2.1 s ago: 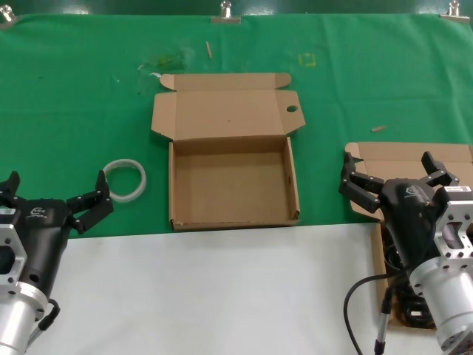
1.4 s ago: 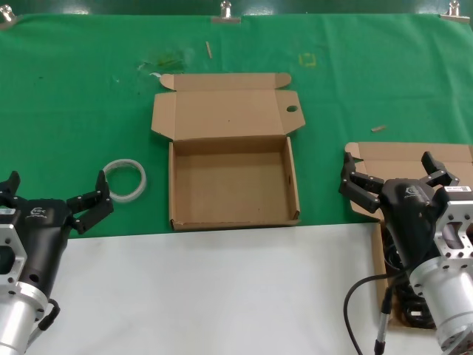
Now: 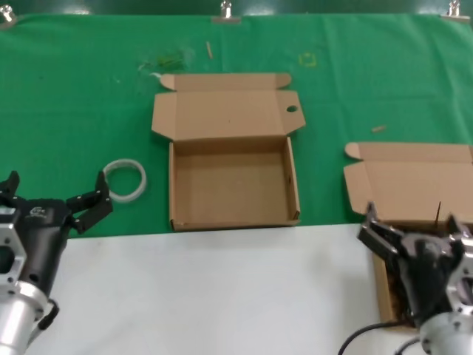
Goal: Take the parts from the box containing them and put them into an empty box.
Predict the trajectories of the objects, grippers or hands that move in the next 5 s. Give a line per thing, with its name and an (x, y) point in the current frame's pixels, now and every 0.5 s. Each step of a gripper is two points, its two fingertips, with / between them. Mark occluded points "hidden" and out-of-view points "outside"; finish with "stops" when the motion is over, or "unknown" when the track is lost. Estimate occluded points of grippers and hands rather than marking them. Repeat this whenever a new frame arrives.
bundled black power cord: (435, 258) (435, 258) (435, 258) (434, 255) (434, 254) (434, 254) (434, 254) (434, 254) (435, 249) (436, 243) (435, 226)
robot's right gripper: (376, 207)/(454, 219) (456, 298)/outside (439, 276)/outside (425, 275)/outside (429, 276)/outside (442, 273)/outside (442, 272)/outside (437, 273)/outside (443, 268)/outside (454, 256)/outside (448, 242)/(458, 232)

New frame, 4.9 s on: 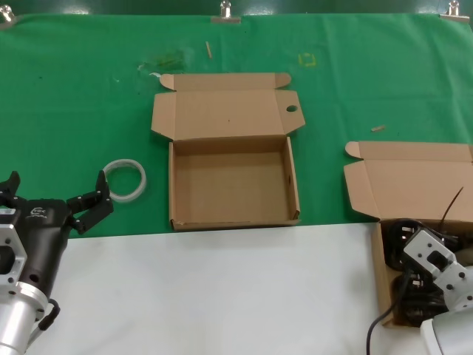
bundled black power cord: (437, 238) (427, 180) (322, 160) (252, 161) (230, 162) (220, 166) (218, 176) (217, 184) stops
robot's right gripper: (449, 249)/(460, 238) (436, 192)/(445, 183) (325, 167)/(332, 158) (254, 165)/(260, 156) (231, 168)/(238, 159) (226, 169)/(234, 159) (222, 176)/(239, 153) (220, 180)/(255, 141) (232, 166)/(291, 128) (259, 151)/(329, 124) (293, 144)/(367, 129)

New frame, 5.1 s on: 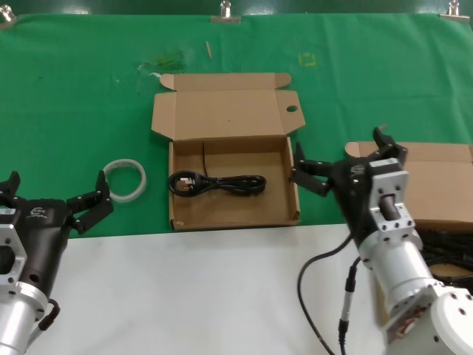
robot's right gripper: (300, 144)/(375, 132) (338, 151)/(414, 147) (352, 155)/(427, 155) stops

